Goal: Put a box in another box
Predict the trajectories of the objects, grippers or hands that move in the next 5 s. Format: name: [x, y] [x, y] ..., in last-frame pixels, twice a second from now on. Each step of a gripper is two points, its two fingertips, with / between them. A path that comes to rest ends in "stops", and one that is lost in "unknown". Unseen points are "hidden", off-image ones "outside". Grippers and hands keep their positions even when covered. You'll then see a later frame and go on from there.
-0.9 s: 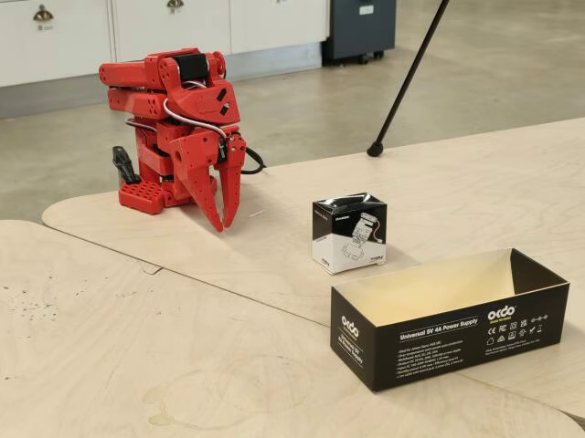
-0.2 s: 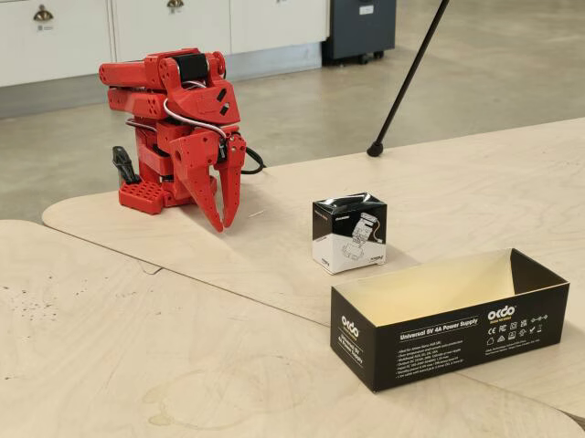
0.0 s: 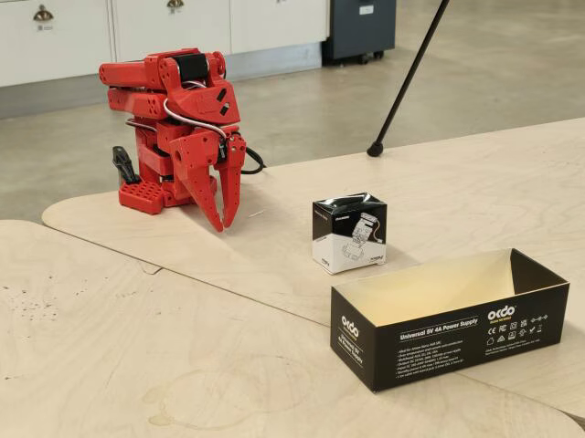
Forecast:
red robot gripper: [220, 231]/[227, 226] [220, 231]/[227, 226] [220, 231]/[227, 226] [220, 231]/[227, 226] [220, 231]/[227, 226] [220, 231]/[227, 226] [222, 230]/[229, 226] [248, 117]/[278, 89] [318, 70]/[353, 46] [340, 137]/[376, 138] [330, 203]/[366, 216]

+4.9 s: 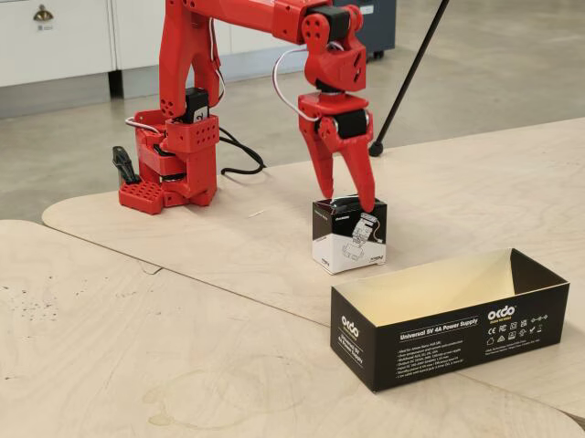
small black and white box: [349, 233] [347, 232] [364, 163] [395, 157] [435, 193] [458, 238] [456, 278] stops
red robot gripper: [329, 199]/[368, 212] [332, 220]/[358, 231] [343, 152]/[373, 155] [368, 149]/[405, 144] [403, 188]/[446, 177] [424, 219]/[474, 196] [412, 208]/[468, 172] [371, 136]/[436, 102] [258, 149]/[301, 142] [227, 206]/[234, 202] [230, 224]/[237, 220]

